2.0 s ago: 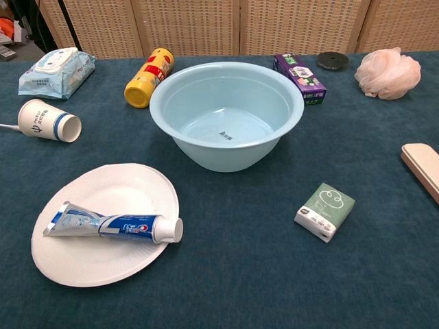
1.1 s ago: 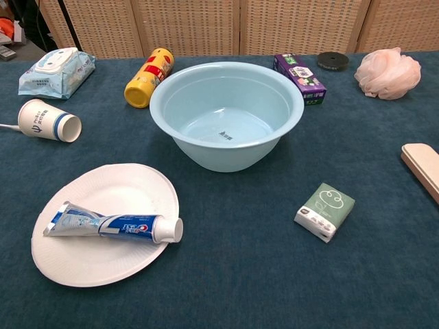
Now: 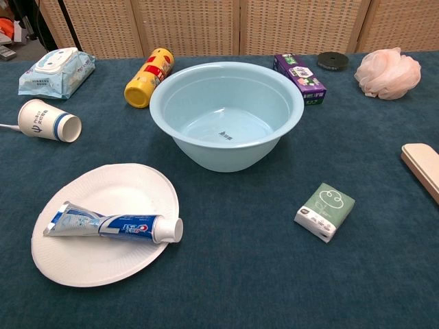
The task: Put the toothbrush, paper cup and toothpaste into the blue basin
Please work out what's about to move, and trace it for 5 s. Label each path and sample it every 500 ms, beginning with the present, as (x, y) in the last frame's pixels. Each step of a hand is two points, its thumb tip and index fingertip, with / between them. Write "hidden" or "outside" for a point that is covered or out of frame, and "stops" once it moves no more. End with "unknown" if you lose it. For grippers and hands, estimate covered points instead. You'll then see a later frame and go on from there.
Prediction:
white toothbrush: (16, 127) (16, 127) (16, 127) (16, 127) (16, 127) (16, 127) (16, 127) (16, 127) (14, 130) (10, 129) (3, 121)
white paper cup: (49, 121) (49, 121) (49, 121) (49, 121) (49, 121) (49, 121) (49, 121) (48, 122) (45, 125) (41, 128) (39, 129)
left robot hand: outside outside outside outside outside (3, 131)/(20, 113) (8, 134)/(23, 117) (13, 132)/(23, 118) (13, 135)/(21, 121) (10, 135)/(17, 122) (1, 123)/(2, 114)

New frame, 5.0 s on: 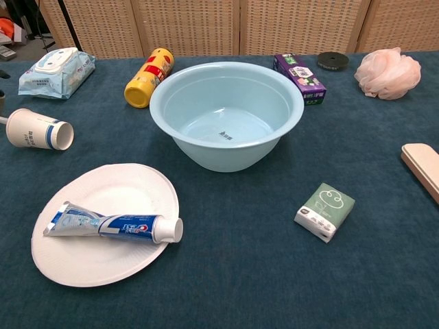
white toothbrush: (2, 120) hidden (2, 67) (57, 34) (169, 45) (223, 96) (213, 132) stops
left robot hand: (0, 122)/(1, 114) outside outside outside (157, 49)/(166, 39) (208, 78)/(227, 50) (153, 92)/(185, 45) (46, 115)/(90, 80) (0, 134)/(49, 106) (0, 135)/(42, 106) (3, 143)/(47, 111)

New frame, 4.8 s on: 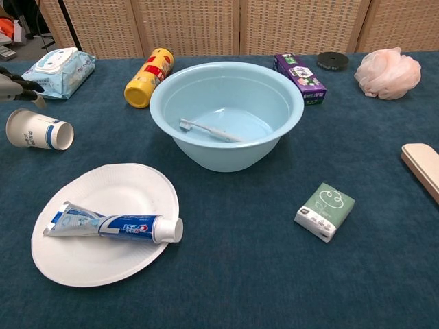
white paper cup: (38, 130) (38, 130) (33, 125) (35, 85) (99, 51) (178, 57) (220, 82) (227, 104) stops
left robot hand: (0, 138)/(44, 108) (7, 148)/(50, 115) (8, 142)/(43, 112) (15, 101)/(44, 70) (80, 70)/(107, 35) (158, 76)/(184, 39) (187, 88)/(216, 43) (139, 100)/(178, 47) (65, 127)/(113, 78) (49, 163)/(101, 114) (70, 197)/(119, 150)

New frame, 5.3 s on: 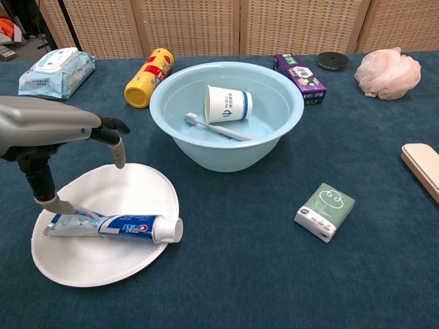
blue and white toothpaste tube: (112, 225) (112, 225) (112, 225) (112, 219) (117, 177) (126, 134) (142, 104) (157, 84) (199, 76) (227, 93) (233, 124)
left robot hand: (73, 212)/(121, 167) (83, 237)/(127, 195) (93, 245)/(129, 209) (99, 232)/(120, 208) (105, 186)/(121, 165) (113, 141)/(127, 122) (129, 112)/(142, 91) (144, 90)/(153, 71) (185, 80)/(192, 62) (188, 78)/(198, 45) (154, 78)/(171, 18)

